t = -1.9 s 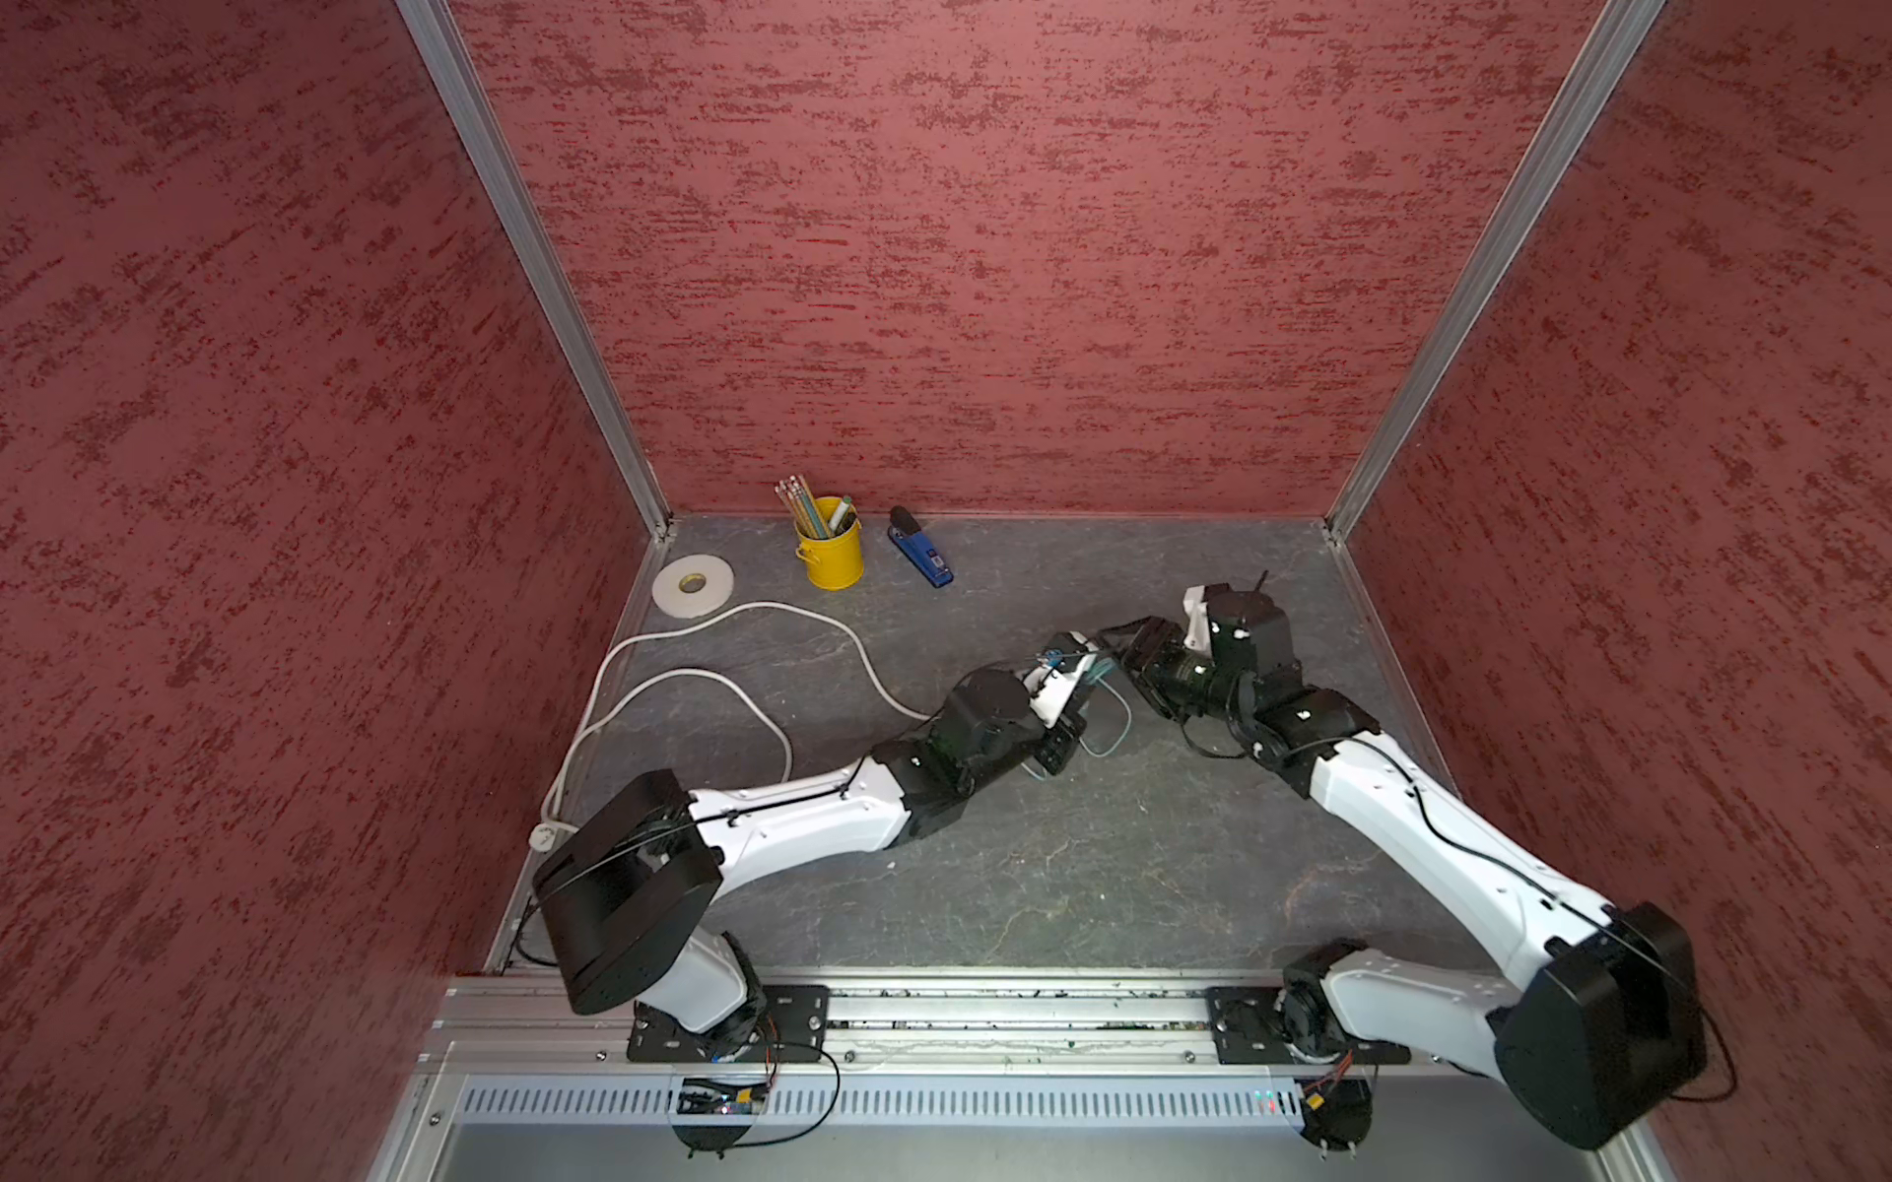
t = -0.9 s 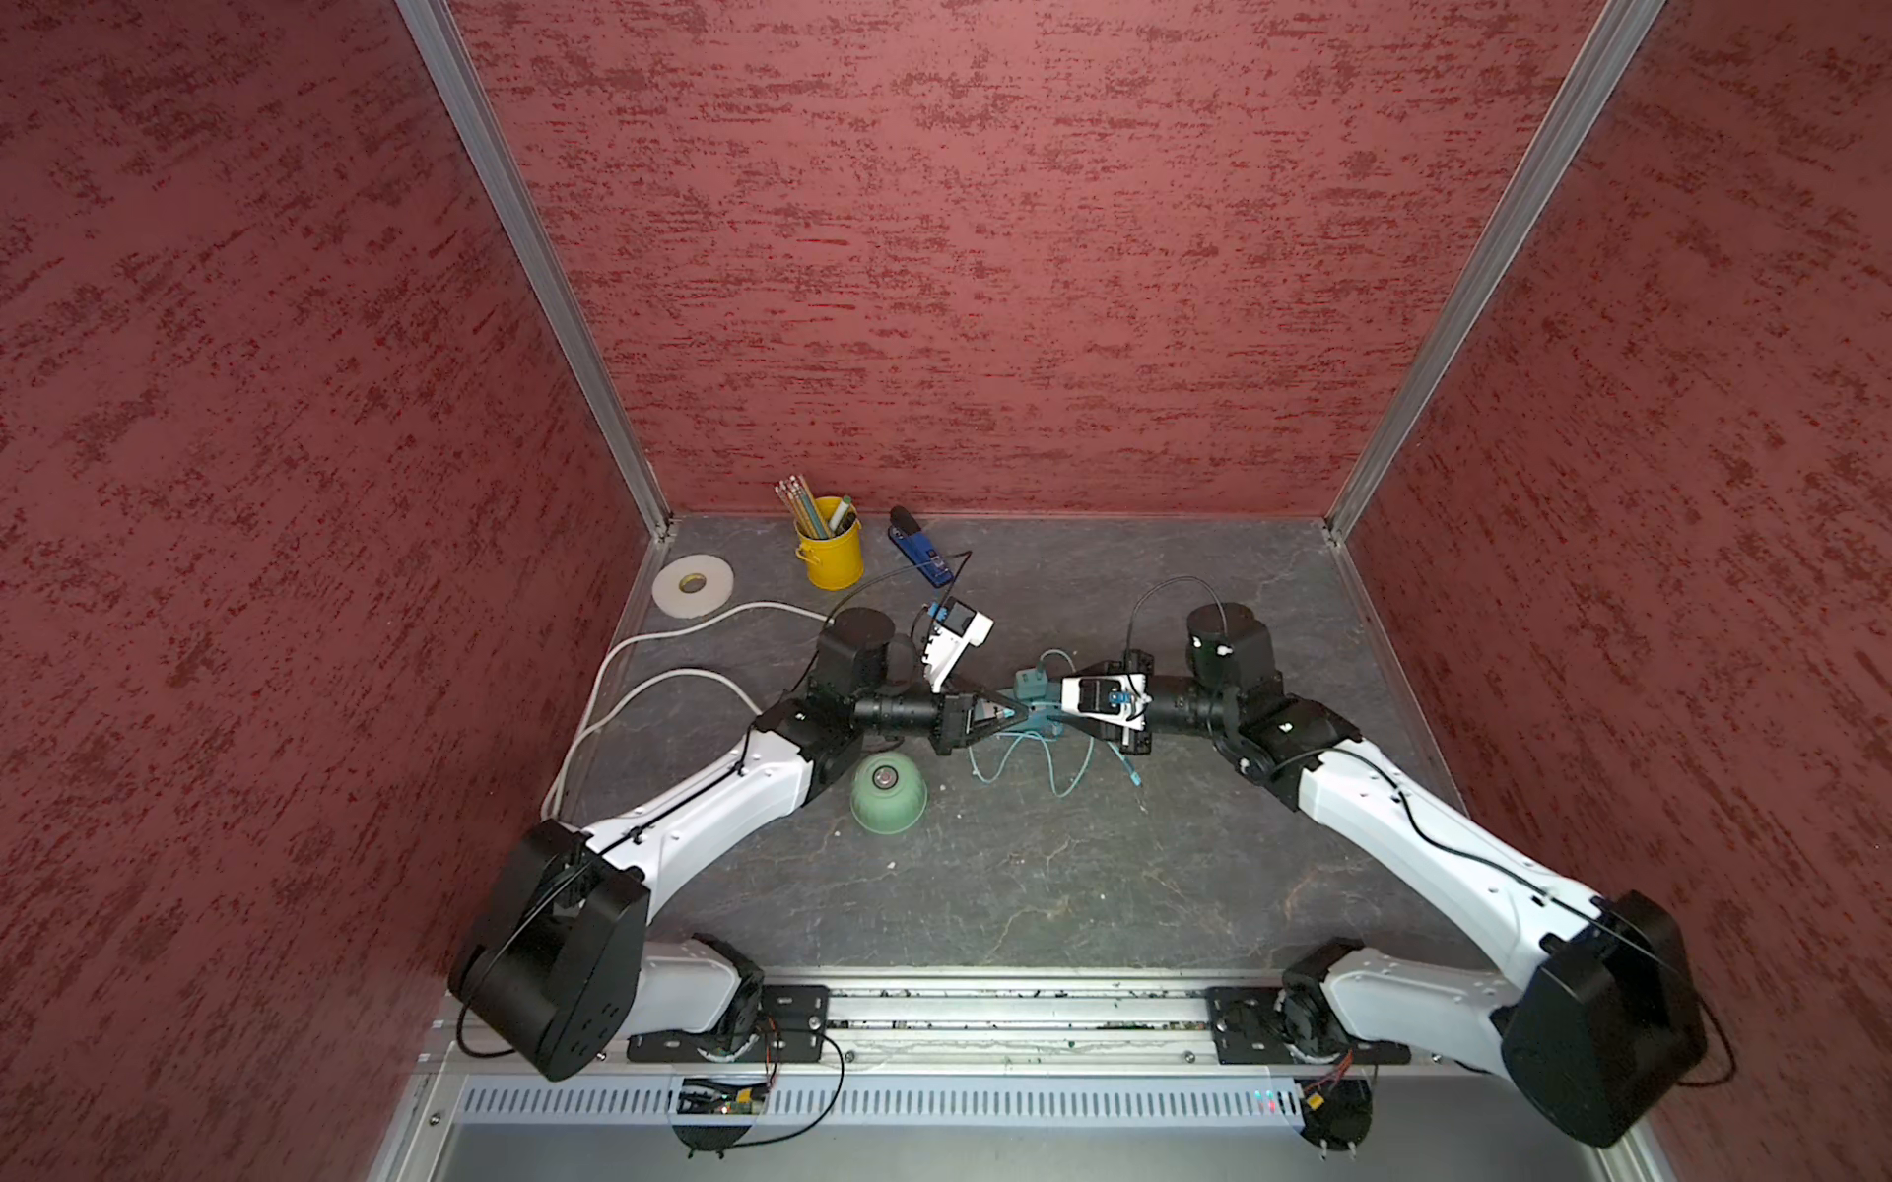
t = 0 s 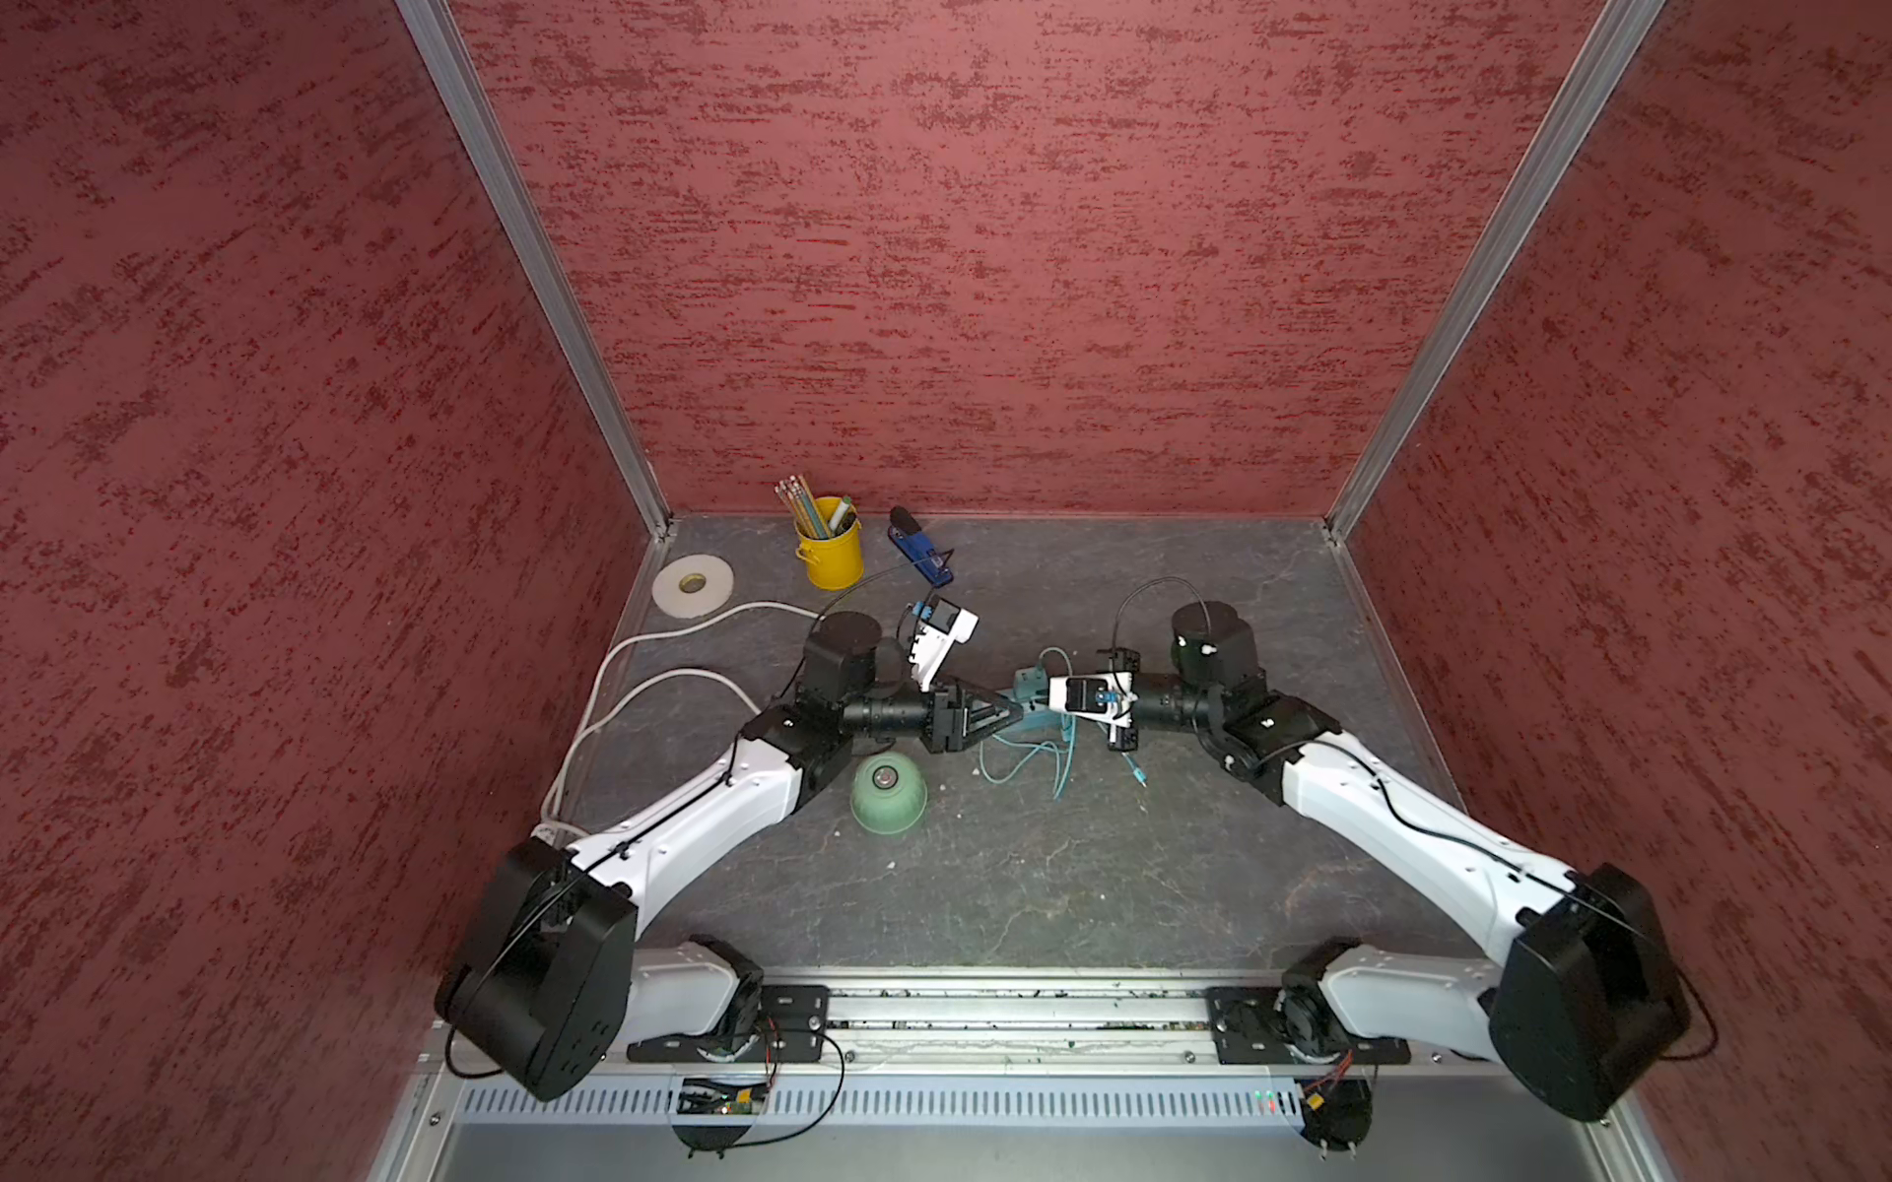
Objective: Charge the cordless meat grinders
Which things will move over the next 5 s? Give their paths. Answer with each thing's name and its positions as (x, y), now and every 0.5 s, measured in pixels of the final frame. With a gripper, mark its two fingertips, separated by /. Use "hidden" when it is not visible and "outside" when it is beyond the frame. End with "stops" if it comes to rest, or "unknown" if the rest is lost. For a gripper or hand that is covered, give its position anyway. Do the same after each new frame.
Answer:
robot's left gripper: (1008, 703)/(1021, 713) (1009, 701)/(1014, 705) (1009, 700)/(1010, 702) (1012, 695)/(1013, 695) (1014, 694)/(1015, 695) (1015, 697)/(1016, 698) (1010, 693)/(1018, 696) (872, 695)/(923, 674) (862, 805)/(923, 747) stops

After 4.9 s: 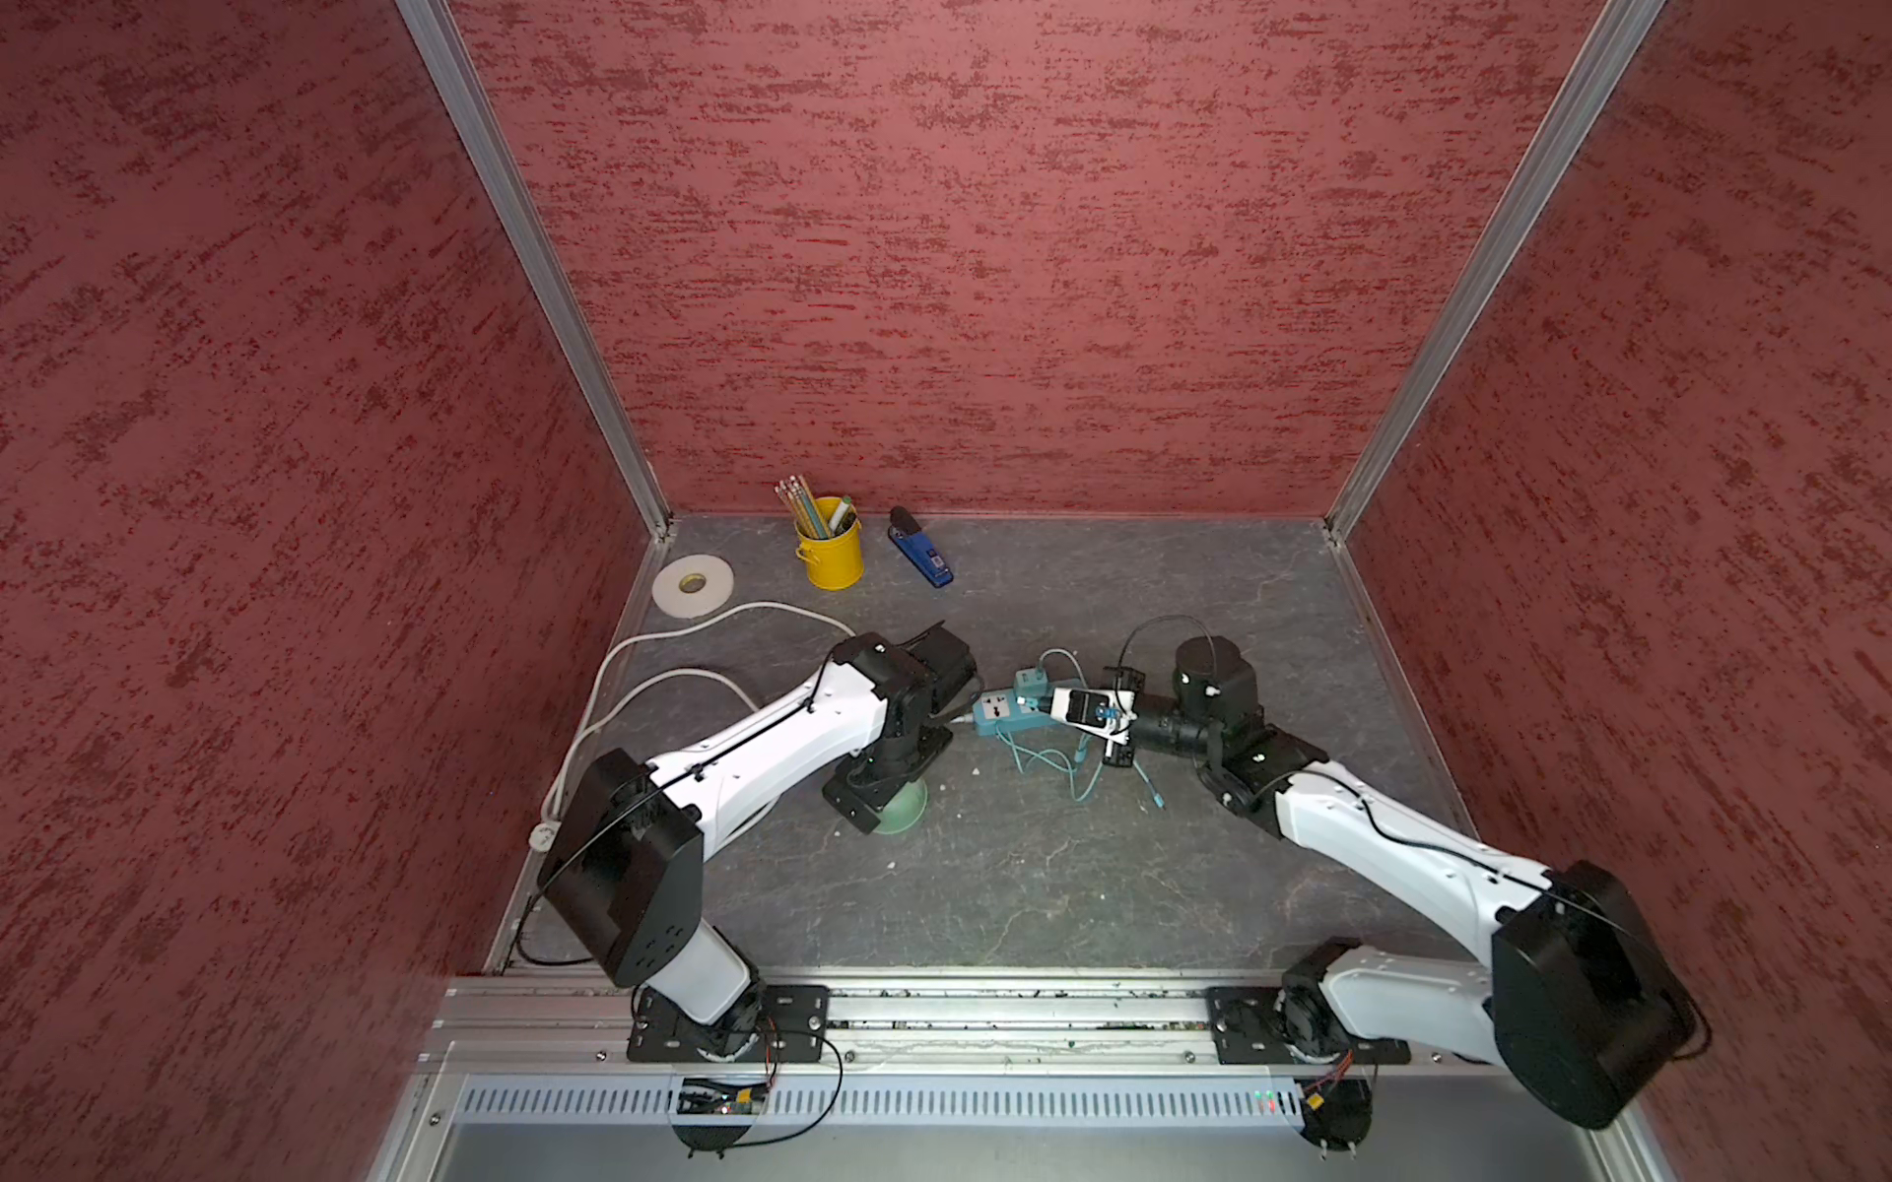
green dome-shaped meat grinder: (887, 792) (887, 788) (889, 776) hidden (922, 804) (925, 786) (932, 788) hidden hidden (928, 786) (928, 786)
robot's left gripper: (862, 820)/(916, 762) (866, 815)/(919, 769) (858, 792)/(919, 765) (883, 734)/(948, 753) (898, 766)/(923, 830) (918, 752)/(912, 820) (931, 755)/(920, 820) (931, 747)/(926, 822) (932, 747)/(976, 812) (914, 751)/(980, 790) (904, 754)/(969, 792)
robot's right gripper: (1041, 704)/(1041, 703) (1041, 704)/(1042, 704) (1048, 711)/(1048, 711) (1067, 722)/(1068, 721) (1076, 728)/(1076, 727) stops

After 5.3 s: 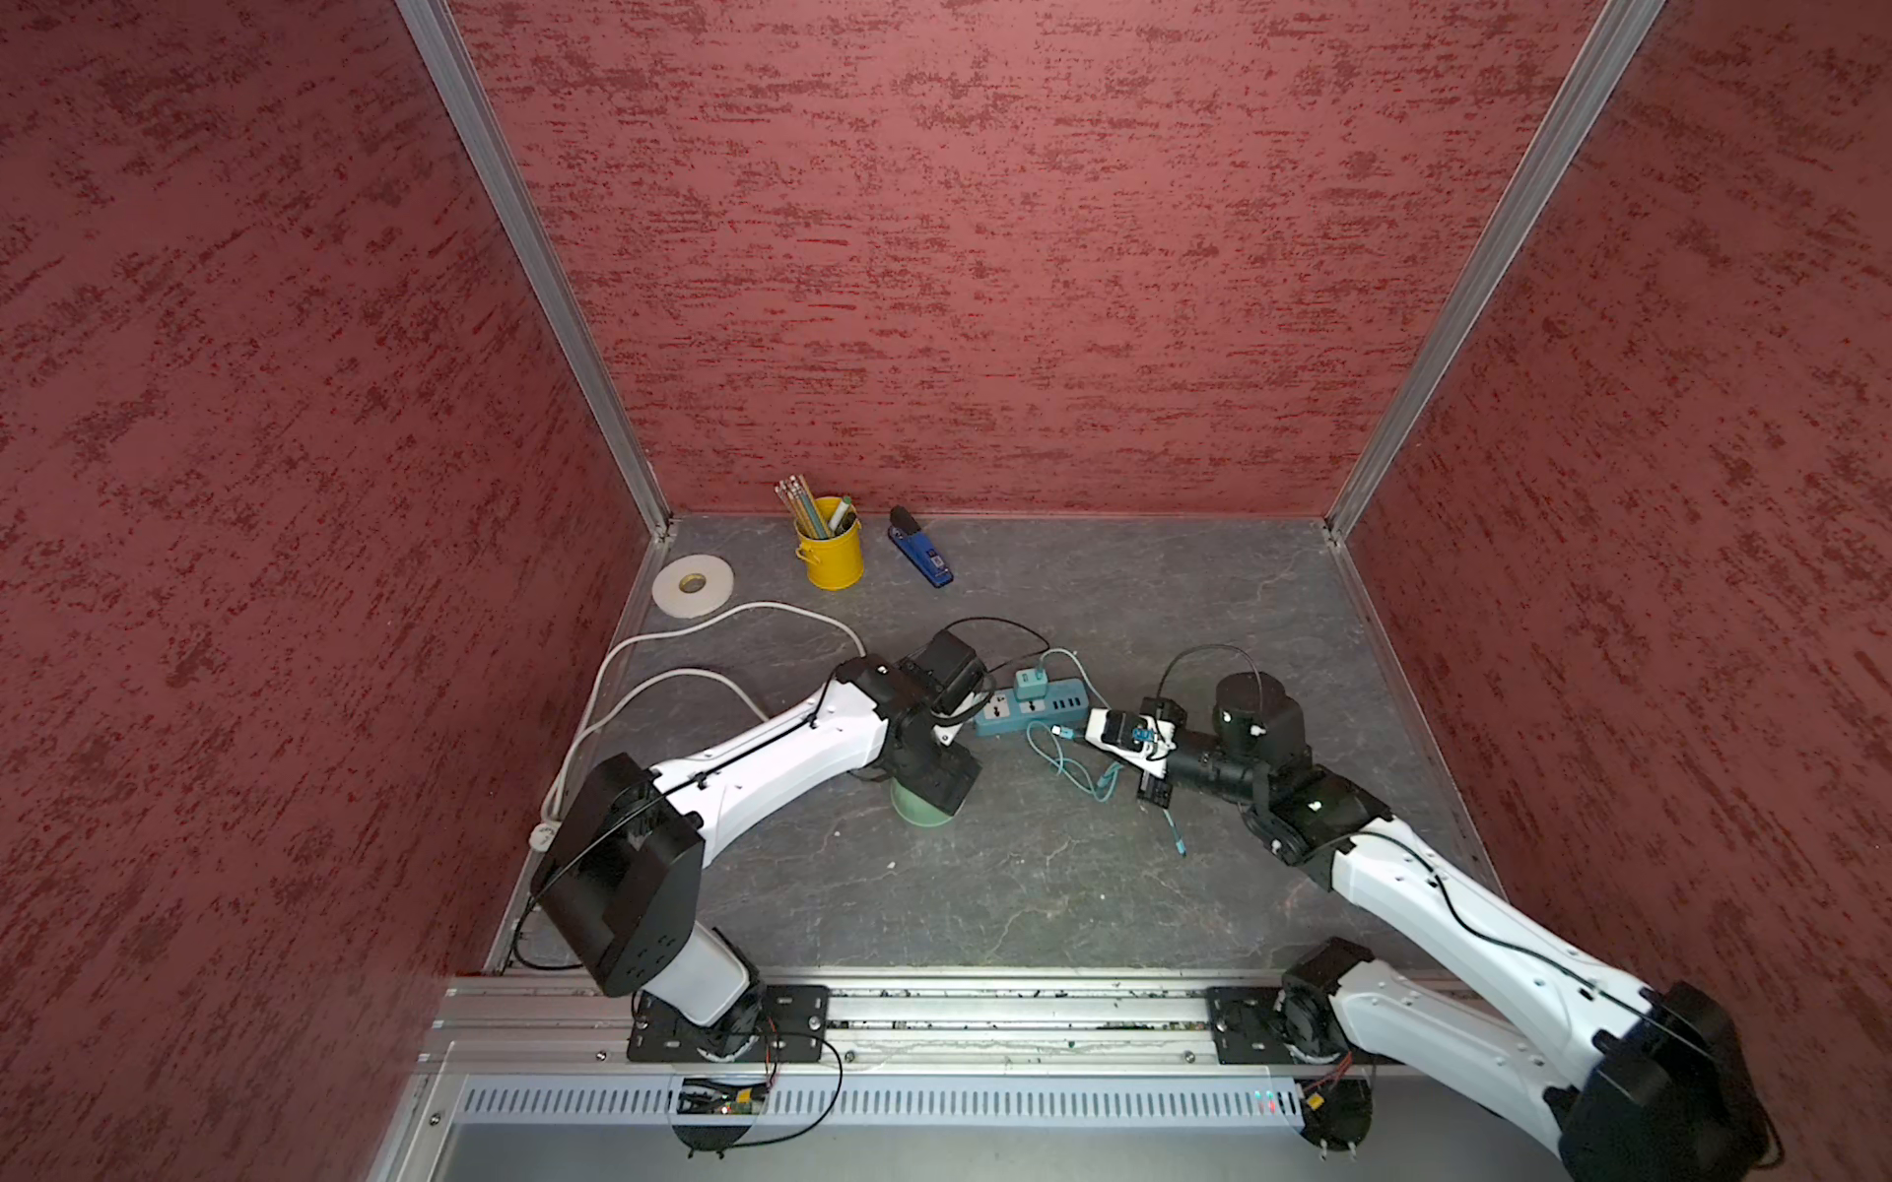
teal multi-head charging cable: (1091, 756) (1093, 758) (1094, 759) (1095, 759) (1097, 759) (1071, 774) (1057, 781) stops
robot's left gripper: (905, 763)/(958, 797) (911, 768)/(945, 822) (921, 764)/(923, 829) (930, 760)/(932, 822) (934, 738)/(945, 813) (832, 684)/(900, 687) (852, 776)/(908, 752) (872, 791)/(918, 780) (877, 789)/(921, 778) (887, 778)/(926, 769) (891, 780)/(924, 771)
robot's right gripper: (1076, 736)/(1076, 736) (1076, 739)/(1076, 738) (1072, 754)/(1072, 753) (1071, 758)/(1071, 757) (1071, 760)/(1071, 760) (1013, 790)/(1013, 789) (988, 808)/(988, 807) stops

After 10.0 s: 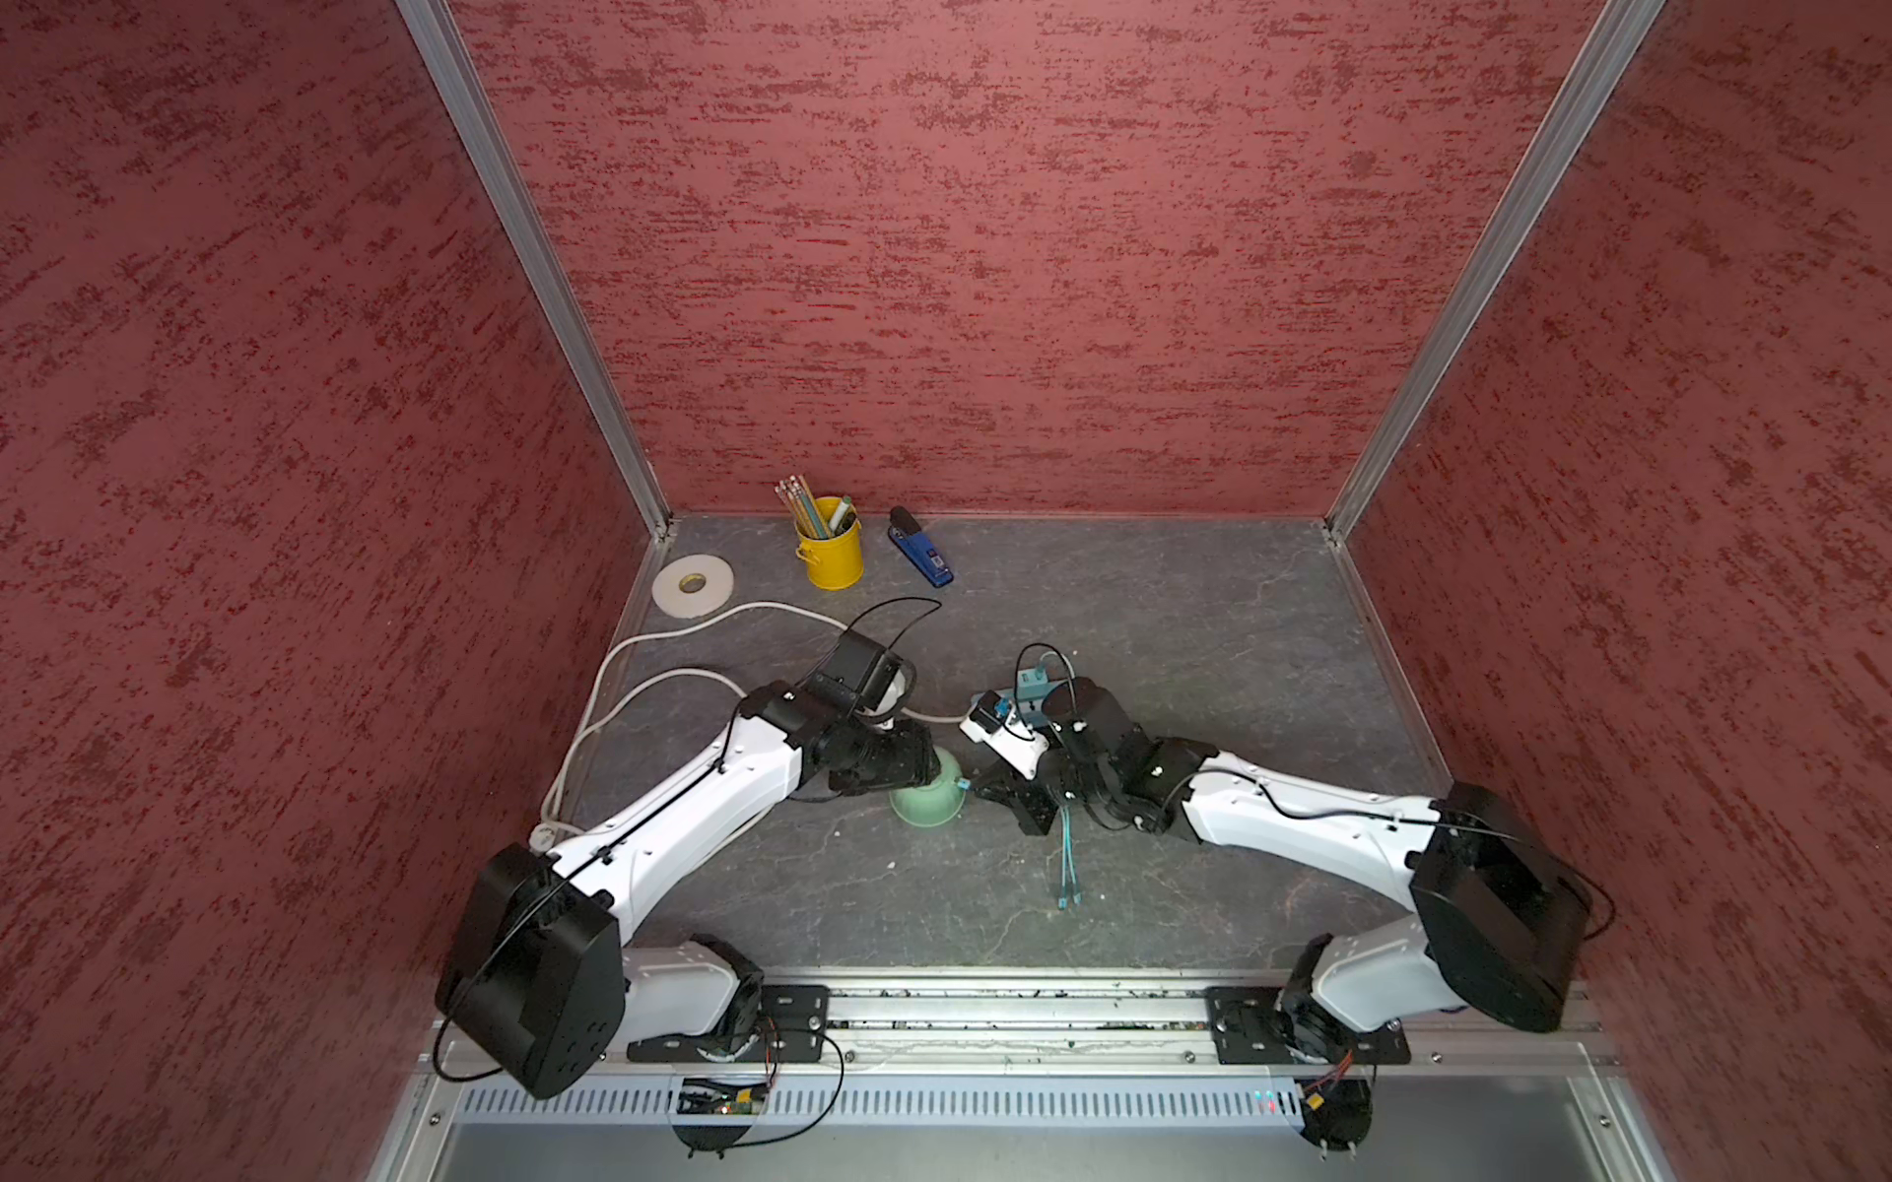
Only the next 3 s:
robot's left gripper: (895, 779)/(940, 773) (896, 778)/(940, 772) (897, 779)/(941, 772) (898, 778)/(942, 771) (901, 779)/(947, 772) (837, 720)/(898, 700) (703, 722)/(774, 698)
robot's right gripper: (972, 788)/(972, 787) (971, 782)/(971, 782) (970, 781)/(970, 781) (969, 779)/(969, 778) (961, 777)/(965, 764) (1028, 713)/(1068, 671) (1210, 641)/(1267, 644)

